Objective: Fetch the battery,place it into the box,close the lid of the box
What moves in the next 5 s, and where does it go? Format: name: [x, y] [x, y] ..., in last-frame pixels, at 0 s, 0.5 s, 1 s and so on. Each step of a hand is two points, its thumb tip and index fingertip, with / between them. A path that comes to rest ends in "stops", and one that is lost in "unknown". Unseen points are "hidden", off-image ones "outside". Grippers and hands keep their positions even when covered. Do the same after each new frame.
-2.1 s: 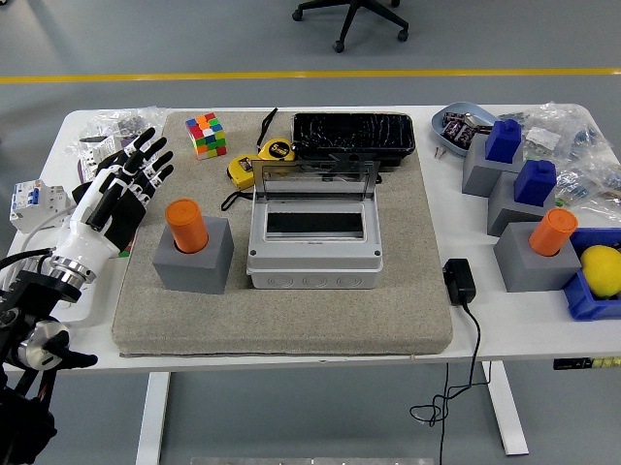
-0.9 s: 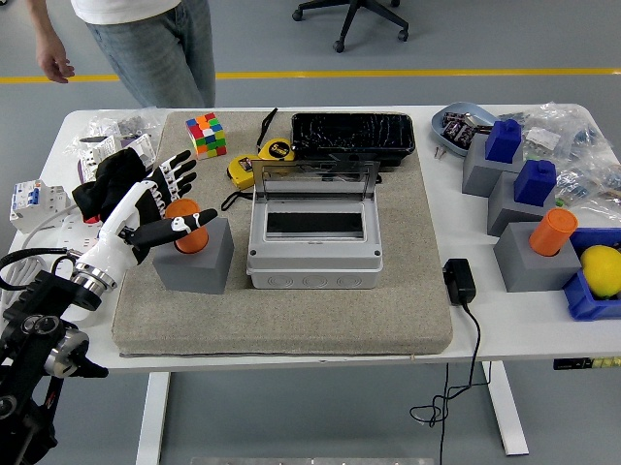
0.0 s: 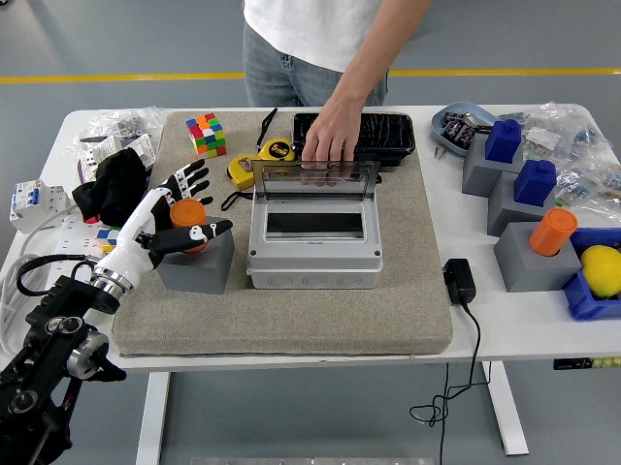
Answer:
orange cylindrical battery: [189, 226] [188, 226] [189, 227] [186, 228] [183, 229] [178, 221] [172, 196] [186, 168] [234, 169] [272, 183] [309, 190]
left robot hand: [230, 224]/[203, 163] [231, 225]/[217, 185] [232, 227]/[216, 195] [231, 223]/[202, 213] [230, 220]/[183, 213] [226, 207]/[175, 204] [223, 182]/[170, 180] [240, 171]/[194, 162] [279, 195]/[251, 176] [309, 214]/[288, 192] [343, 225]/[325, 200]
human hand on the left: outside [264, 33]/[264, 42] [256, 50]/[254, 62] [255, 57]/[254, 68] [252, 58]/[251, 70] stops

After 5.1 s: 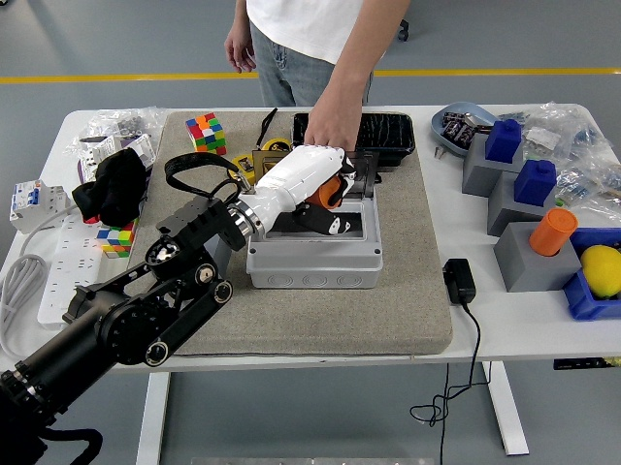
orange cylindrical battery: [316, 192] [321, 203] [316, 202] [323, 214] [312, 223] [310, 225] [310, 225] [312, 225] [315, 226] stops
left robot hand: [349, 227]/[333, 201] [369, 234]/[341, 208] [365, 233]/[337, 208] [378, 251]/[342, 220] [385, 255]/[387, 202] [408, 254]/[409, 204] [400, 197]/[423, 188] [238, 19]/[297, 23] [198, 18]/[235, 16] [296, 110]/[291, 91] [310, 184]/[289, 151]
human hand on the left: [250, 59]/[249, 72] [250, 59]/[249, 72] [250, 59]/[249, 72] [250, 59]/[249, 72] [250, 59]/[249, 72] [250, 59]/[249, 72] [255, 50]/[256, 62] [249, 44]/[250, 56] [255, 46]/[257, 57] [253, 55]/[252, 68] [253, 57]/[252, 69]
human hand on the right: [309, 162]/[303, 184] [309, 162]/[303, 184] [309, 162]/[303, 184] [309, 162]/[303, 184] [309, 162]/[303, 184] [309, 162]/[303, 184] [408, 158]/[412, 171] [357, 203]/[347, 225] [357, 199]/[364, 224] [317, 163]/[312, 182] [318, 164]/[315, 184]

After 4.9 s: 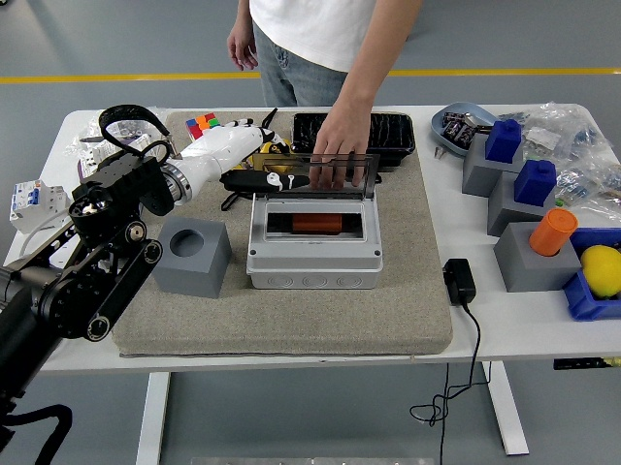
transparent box lid: [315, 176] [316, 191] [314, 217] stops
left robot hand: [308, 180]/[286, 147] [320, 202]/[296, 174] [319, 222]/[297, 203] [271, 141]/[272, 134] [127, 36]/[180, 46] outside outside outside outside outside [0, 160]/[4, 130]
human hand on the left: [253, 56]/[252, 69] [251, 58]/[250, 71] [250, 49]/[249, 61] [247, 15]/[246, 24] outside outside outside outside outside outside outside
human hand on the right: [317, 165]/[314, 186] [319, 162]/[315, 179] [317, 165]/[313, 187] [301, 152]/[304, 171] [236, 104]/[265, 105] outside outside outside outside outside outside

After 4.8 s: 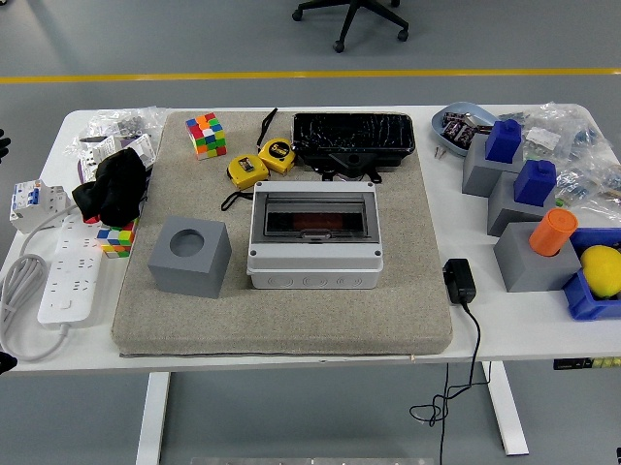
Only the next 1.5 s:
left robot hand: [0, 160]/[2, 132] [0, 160]/[8, 127] [0, 158]/[13, 121] [0, 159]/[18, 119]
right robot hand: [619, 463]/[619, 450] [619, 460]/[619, 432] outside outside

